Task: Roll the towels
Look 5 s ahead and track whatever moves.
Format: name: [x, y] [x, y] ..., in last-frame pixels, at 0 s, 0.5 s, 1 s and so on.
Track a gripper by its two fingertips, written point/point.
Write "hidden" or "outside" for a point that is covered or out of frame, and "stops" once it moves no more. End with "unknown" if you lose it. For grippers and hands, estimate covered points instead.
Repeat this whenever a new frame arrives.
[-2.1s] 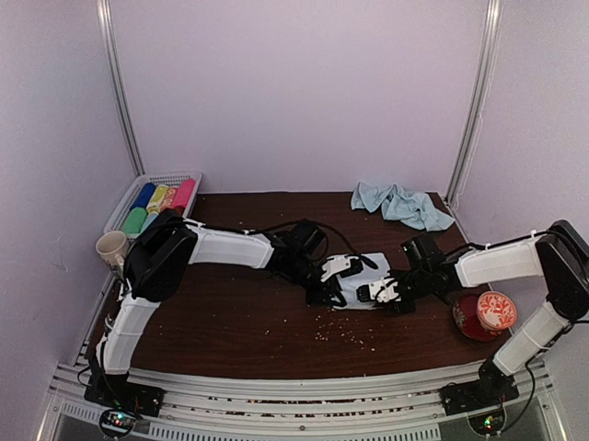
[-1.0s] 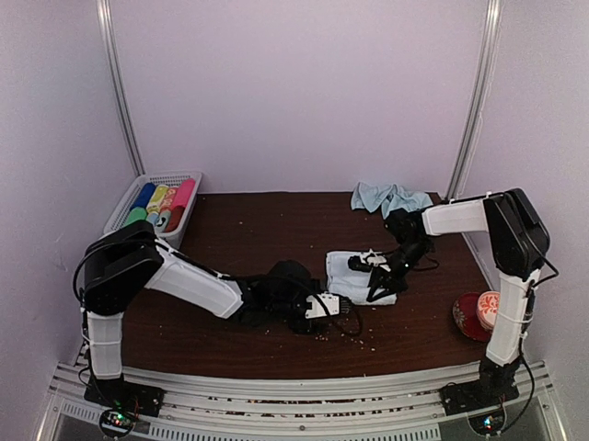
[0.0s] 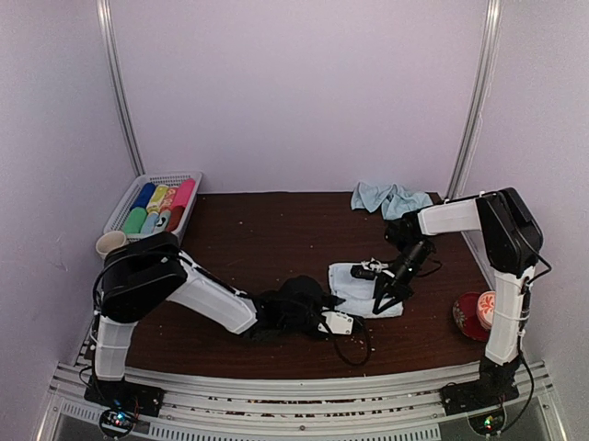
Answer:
pale blue folded towel: [364, 290] [370, 291] [377, 291] [376, 290] [376, 289] [375, 289] [373, 290] [370, 290] [369, 290] [372, 291] [376, 292]
robot's left gripper: [343, 301]/[340, 319] [347, 309]/[346, 313] [355, 311]/[355, 315] [354, 308]/[355, 311] [354, 308]/[354, 311] [354, 308]/[354, 311] [352, 308]/[352, 313] [326, 299]/[330, 320] [349, 291]/[352, 323] [351, 294]/[351, 320] [356, 307]/[355, 313]
robot's right gripper: [375, 313]/[374, 311] [380, 315]/[376, 306] [394, 308]/[389, 281] [395, 309]/[390, 281] [394, 310]/[389, 284] [394, 312]/[389, 290] [389, 305]/[387, 297] [385, 304]/[383, 298] [381, 304]/[379, 300] [386, 306]/[384, 302] [389, 309]/[385, 302]

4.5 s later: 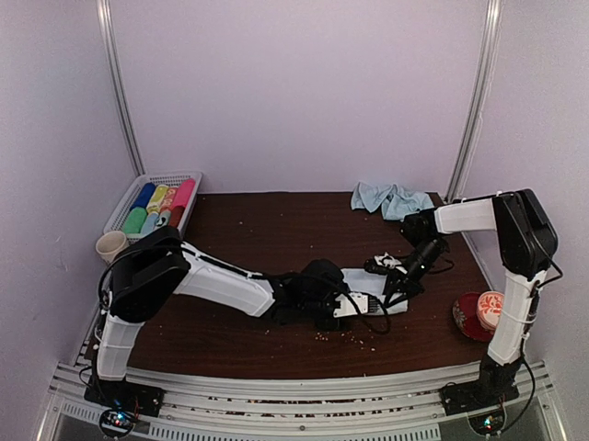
pale blue folded towel: [372, 291] [376, 292] [380, 293] [385, 294] [384, 294] [384, 293] [382, 289] [385, 287] [386, 287] stops
robot's left gripper: [351, 297]/[351, 318] [358, 308]/[357, 314] [362, 310]/[362, 315] [361, 307]/[362, 312] [361, 307]/[362, 311] [358, 301]/[361, 314] [333, 284]/[340, 307] [346, 271]/[349, 305] [355, 282]/[353, 314] [365, 290]/[363, 312] [366, 302]/[366, 304]
robot's right gripper: [386, 307]/[384, 302] [391, 311]/[386, 300] [403, 311]/[396, 286] [402, 312]/[395, 288] [394, 313]/[389, 295] [390, 308]/[389, 303] [389, 300]/[388, 296] [391, 295]/[389, 292] [394, 298]/[393, 296] [395, 300]/[394, 298] [396, 303]/[394, 298]

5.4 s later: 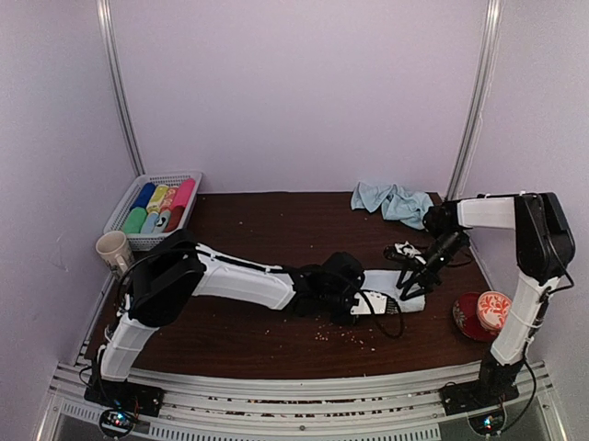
pale blue folded towel: [392, 291] [393, 300] [388, 296] [381, 295] [375, 295] [364, 296] [353, 299] [356, 299] [361, 299] [366, 299] [376, 300]
robot's left gripper: [369, 307]/[368, 309] [370, 313]/[370, 315] [368, 304]/[368, 306] [368, 304]/[368, 305] [364, 300]/[366, 307] [305, 271]/[318, 300] [308, 268]/[319, 304] [328, 279]/[331, 319] [337, 292]/[335, 323] [342, 306]/[342, 309] [354, 306]/[354, 309]
robot's right gripper: [402, 299]/[398, 287] [418, 313]/[410, 285] [409, 322]/[402, 293] [393, 315]/[388, 293] [389, 307]/[388, 303] [363, 311]/[362, 306] [356, 310]/[356, 306] [360, 308]/[359, 304] [362, 307]/[360, 304] [367, 310]/[364, 304] [395, 318]/[389, 289]

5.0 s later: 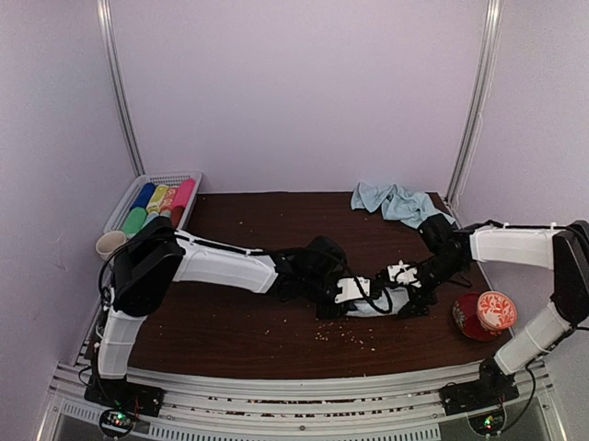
pale blue folded towel: [377, 300] [384, 296] [386, 288] [383, 279] [380, 272] [377, 268] [376, 265] [375, 264] [374, 261] [375, 251] [376, 239]
robot's left gripper: [354, 305]/[354, 309] [366, 305]/[366, 307] [369, 297]/[371, 299] [367, 287]/[369, 287] [362, 284]/[364, 284] [359, 282]/[361, 281] [363, 279]/[366, 278] [365, 278]/[367, 277] [349, 279]/[371, 274] [333, 270]/[358, 264] [346, 255]/[363, 251]
robot's right gripper: [396, 317]/[390, 288] [401, 300]/[405, 264] [414, 260]/[434, 238] [405, 252]/[423, 244] [396, 262]/[411, 263] [388, 262]/[400, 270] [376, 257]/[385, 268] [374, 258]/[378, 264] [373, 258]/[376, 261] [372, 250]/[374, 253] [376, 232]/[377, 234]

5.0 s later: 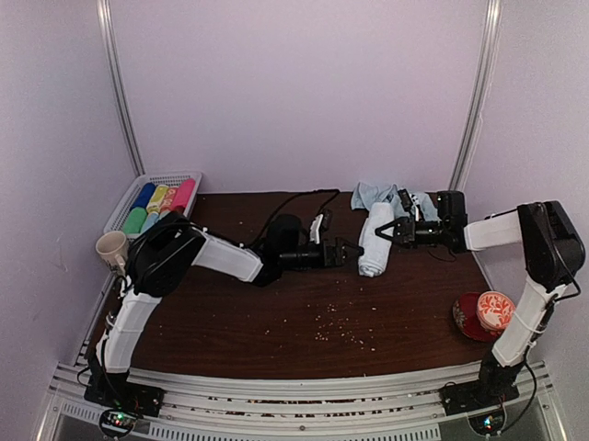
pale blue folded towel: [376, 239] [378, 239] [379, 238] [377, 234] [376, 231] [374, 230] [370, 234] [335, 238] [239, 194] [171, 175] [160, 205]
robot's left gripper: [347, 255]/[362, 251] [355, 233]/[360, 238] [358, 231]/[357, 240] [380, 235]/[375, 248] [376, 239]/[379, 248] [375, 239]/[380, 245] [377, 242]/[378, 243] [332, 246]/[335, 247] [217, 200]/[221, 201] [158, 187]/[162, 187] [161, 218]/[164, 218]
robot's right gripper: [376, 232]/[377, 233] [377, 231]/[377, 229] [381, 233]/[380, 230] [376, 233]/[375, 230] [376, 222]/[378, 219] [373, 224]/[376, 221] [371, 225]/[376, 221] [378, 222]/[398, 213] [384, 221]/[404, 211] stops

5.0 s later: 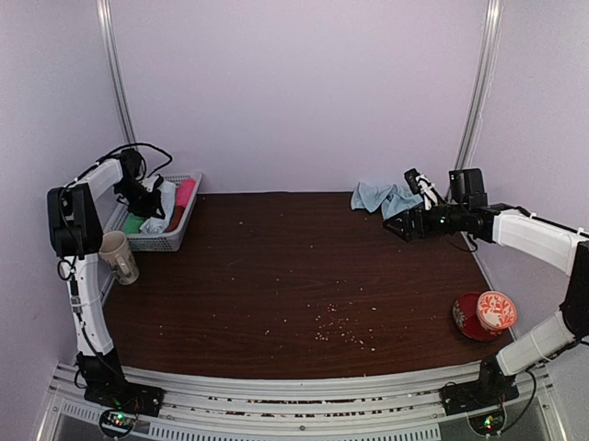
robot's left gripper: [161, 218]/[165, 218] [164, 215]/[168, 214] [169, 215]/[172, 214] [174, 220]/[182, 216] [168, 216]/[180, 211] [159, 217]/[176, 212] [151, 217]/[168, 213] [149, 215]/[168, 212] [145, 196]/[171, 191] [155, 207]/[183, 208] [152, 207]/[180, 210]
robot's right gripper: [383, 224]/[403, 213] [383, 224]/[403, 214] [383, 226]/[403, 215] [383, 227]/[402, 216] [382, 229]/[401, 218] [382, 229]/[400, 218] [381, 230]/[400, 219] [381, 231]/[399, 220] stops

